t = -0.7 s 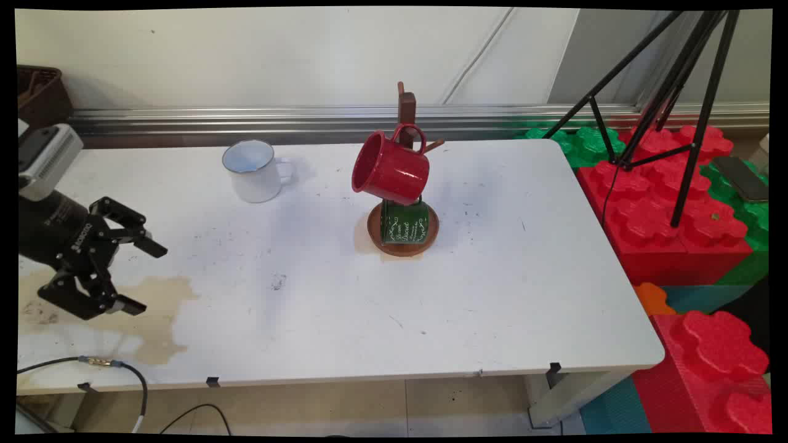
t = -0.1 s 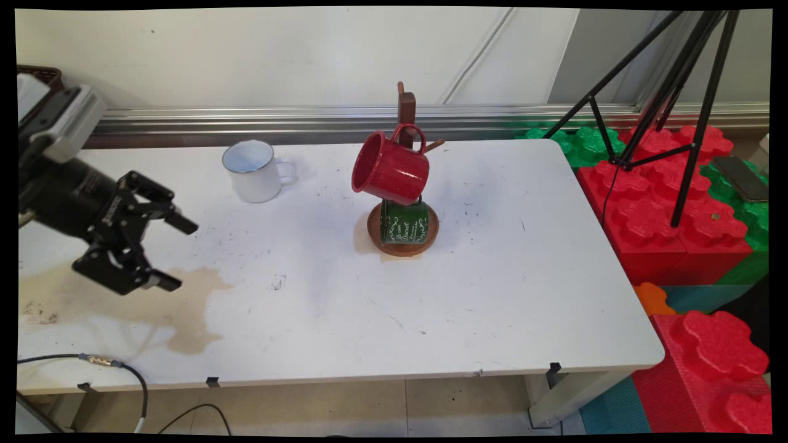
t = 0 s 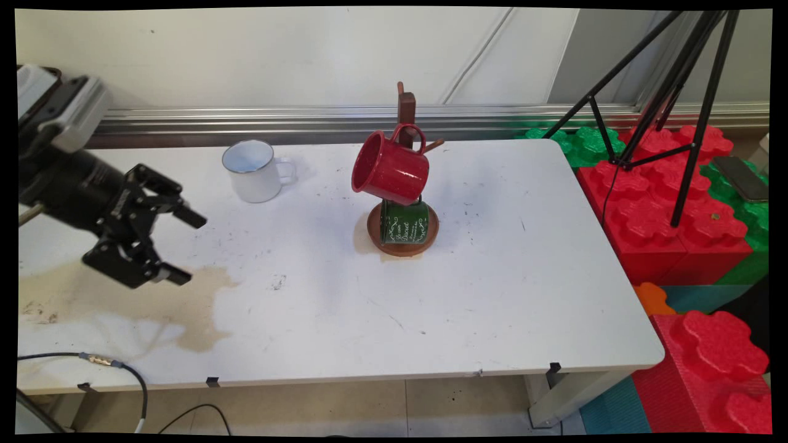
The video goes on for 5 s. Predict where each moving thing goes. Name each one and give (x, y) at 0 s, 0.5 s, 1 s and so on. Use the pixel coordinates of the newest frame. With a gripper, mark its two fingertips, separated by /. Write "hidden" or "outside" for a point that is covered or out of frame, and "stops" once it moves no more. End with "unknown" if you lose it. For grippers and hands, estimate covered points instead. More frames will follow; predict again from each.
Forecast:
black two-finger gripper: (204, 224)/(190, 279) (253, 191)/(247, 244) (300, 160)/(305, 210) (339, 152)/(353, 197) (366, 162)/(381, 203) (388, 170)/(401, 209) (400, 177)/(414, 206) (406, 186)/(412, 197) (408, 187)/(410, 191) (407, 189)/(409, 194) (399, 201)/(400, 205)

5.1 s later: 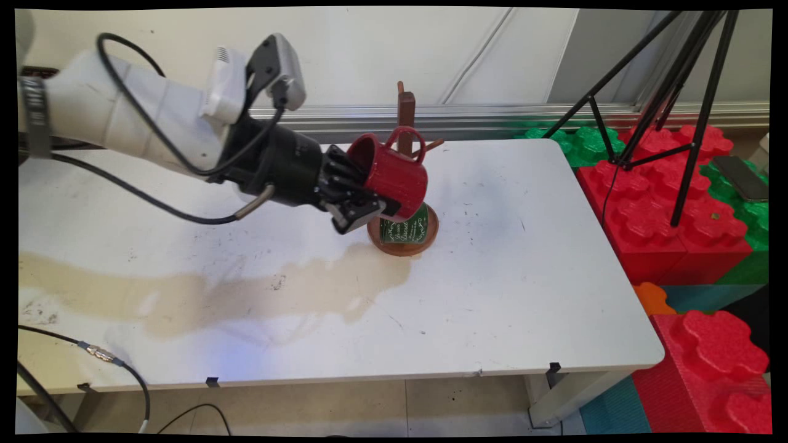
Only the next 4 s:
red mug: (387, 176) (336, 188) (295, 181) (290, 162) (300, 158) (317, 166) (327, 175) (330, 184) (327, 188)
black two-finger gripper: (396, 204)/(398, 209) (343, 218)/(343, 223) (300, 209)/(300, 214) (294, 189)/(294, 194) (302, 182)/(302, 187) (317, 188)/(317, 193) (325, 196)/(325, 201) (327, 203)/(327, 208) (326, 199)/(324, 217)

